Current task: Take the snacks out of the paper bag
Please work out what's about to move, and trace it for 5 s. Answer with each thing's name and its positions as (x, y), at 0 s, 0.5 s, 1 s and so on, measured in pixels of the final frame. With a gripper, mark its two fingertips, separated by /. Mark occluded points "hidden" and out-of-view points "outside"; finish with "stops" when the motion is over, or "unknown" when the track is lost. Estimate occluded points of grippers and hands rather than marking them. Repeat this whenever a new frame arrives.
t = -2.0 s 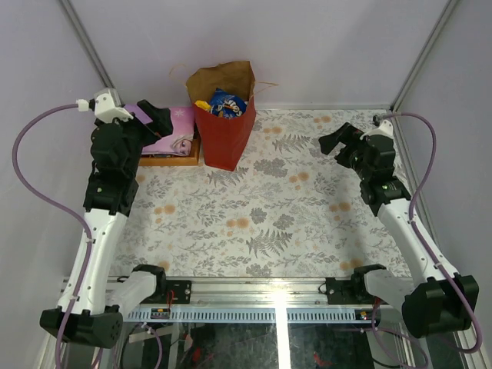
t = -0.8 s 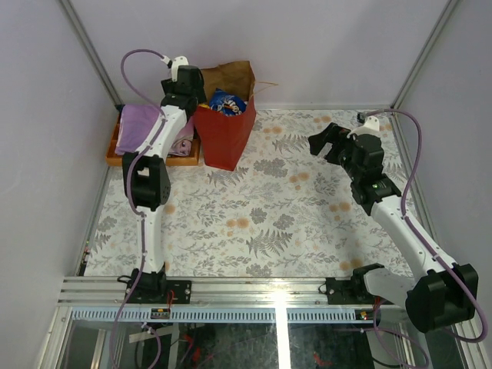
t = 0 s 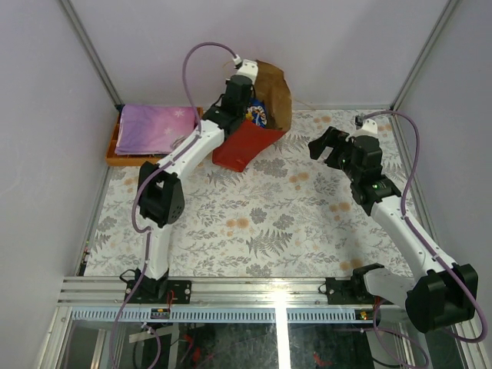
red paper bag: (253, 118) (258, 121) (260, 121) (261, 124) (261, 129) (256, 134) (254, 136) (255, 137) stops
yellow candy packet: (249, 116) (260, 116) (262, 116) (269, 118) (271, 135) (267, 156) (266, 166) (266, 167) (267, 170) stops
blue chip bag: (253, 114) (260, 112) (261, 113) (266, 115) (268, 132) (267, 151) (266, 159) stops
robot's left gripper: (231, 96)/(231, 96) (233, 95)/(234, 95) (237, 96)/(237, 96) (243, 98)/(243, 98) (256, 101)/(256, 101) (257, 121)/(271, 133) (263, 107)/(285, 126) (255, 95)/(274, 108) (270, 105)/(270, 105) (267, 125)/(267, 125) (262, 130)/(262, 130)
robot's right gripper: (310, 144)/(332, 150) (297, 148)/(312, 161) (299, 127)/(309, 143) (289, 122)/(297, 135) (291, 153)/(291, 153) (267, 172)/(267, 172) (265, 175)/(265, 176) (264, 175)/(265, 176) (266, 174)/(283, 183) (277, 175)/(294, 181) (275, 172)/(287, 178)

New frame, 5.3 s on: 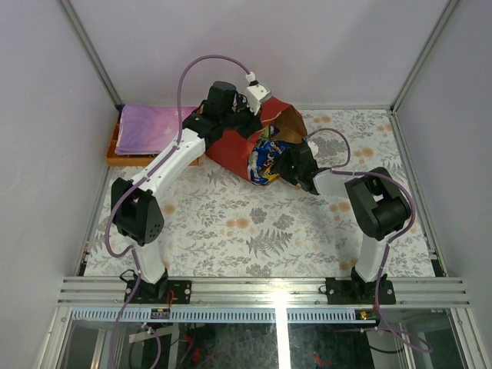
yellow candy packet: (270, 172) (268, 171) (275, 177) (309, 183) (330, 187) (329, 190) (329, 192) (329, 192) (331, 192) (332, 192) (335, 191)
robot's left gripper: (261, 126)/(261, 126) (260, 126)/(260, 126) (257, 124)/(257, 124) (256, 120)/(256, 120) (253, 123)/(253, 123) stops
robot's right gripper: (271, 168)/(282, 175) (272, 168)/(275, 170) (282, 170)/(284, 171) (337, 175)/(343, 181) (351, 164)/(351, 164) (326, 183)/(326, 183) (331, 176)/(331, 176) (326, 189)/(326, 189) (318, 194)/(318, 194) (329, 158)/(329, 158) (322, 189)/(322, 189)

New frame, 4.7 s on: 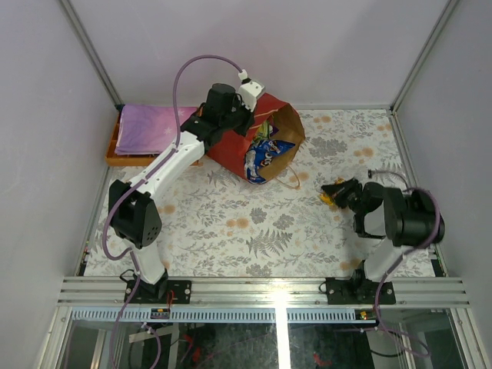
yellow candy packet: (333, 192) (335, 192) (334, 192) (337, 192) (339, 192) (339, 192) (340, 188) (347, 175) (354, 150) stops
robot's right gripper: (323, 186)/(323, 186) (324, 181)/(324, 181) (339, 171)/(339, 171) (341, 186)/(341, 186) (352, 170)/(363, 188) (344, 195)/(351, 206) (343, 192)/(343, 193) (349, 179)/(349, 180) (358, 138)/(361, 154) (352, 125)/(369, 136) (348, 150)/(367, 154)

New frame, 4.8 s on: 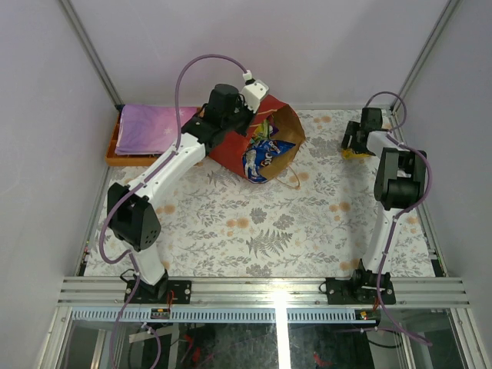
yellow candy packet: (357, 152) (357, 142) (357, 133) stops
robot's left gripper: (250, 118)/(250, 118) (251, 118)/(251, 118) (251, 116)/(251, 116) (249, 117)/(250, 117) (246, 120)/(246, 121) (229, 117)/(254, 128) (223, 126)/(249, 130) (248, 181)/(272, 182) (258, 188)/(279, 183) (266, 190)/(282, 184) (263, 196)/(279, 188)
robot's right gripper: (347, 148)/(366, 153) (347, 146)/(366, 150) (348, 129)/(367, 133) (350, 108)/(371, 118) (309, 149)/(325, 158) (273, 165)/(289, 173) (276, 152)/(290, 162) (286, 142)/(293, 151) (283, 139)/(290, 149) (292, 134)/(298, 144) (284, 139)/(290, 149)

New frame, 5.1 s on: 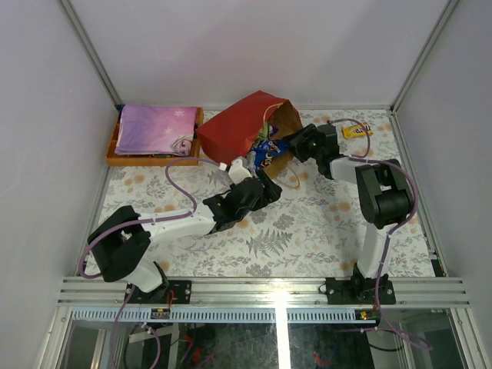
blue chip bag: (267, 156) (270, 159) (303, 195) (308, 201) (314, 204) (315, 204) (299, 206) (282, 208) (278, 208) stops
robot's left gripper: (262, 196)/(279, 188) (257, 196)/(274, 187) (245, 194)/(269, 189) (262, 218)/(284, 215) (284, 218)/(298, 211) (291, 215)/(299, 210) (268, 208)/(268, 208) (228, 211)/(241, 207) (216, 218)/(236, 210) (235, 224)/(249, 214) (248, 224)/(254, 219)
robot's right gripper: (284, 138)/(290, 148) (290, 148)/(290, 148) (328, 179)/(328, 179) (338, 202)/(338, 202) (338, 202)/(338, 202) (338, 202)/(338, 202) (340, 197)/(340, 197) (326, 199)/(341, 212) (325, 178)/(338, 187) (313, 183)/(320, 188) (313, 191)/(313, 191)

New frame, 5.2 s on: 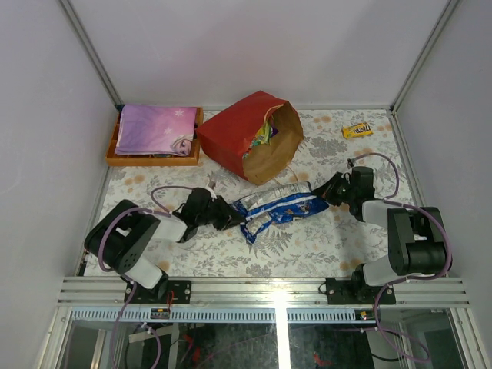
blue chip bag: (277, 208) (275, 206) (275, 207) (276, 194) (272, 180) (259, 215) (258, 214) (259, 216) (265, 217) stops
robot's left gripper: (245, 219)/(246, 218) (224, 211)/(227, 208) (227, 212)/(237, 203) (237, 213)/(238, 213) (228, 177)/(229, 177) (215, 201)/(224, 198) (246, 198)/(255, 198) (238, 227)/(246, 227) (230, 230)/(240, 229) (233, 226)/(243, 226) (233, 226)/(242, 226)
robot's right gripper: (313, 192)/(313, 192) (314, 197)/(314, 197) (314, 197)/(314, 197) (315, 195)/(315, 195) (323, 166)/(323, 166) (320, 194)/(321, 195) (291, 186)/(291, 186) (285, 213)/(285, 213) (295, 204)/(295, 204) (273, 226)/(273, 226) (279, 226)/(279, 226)

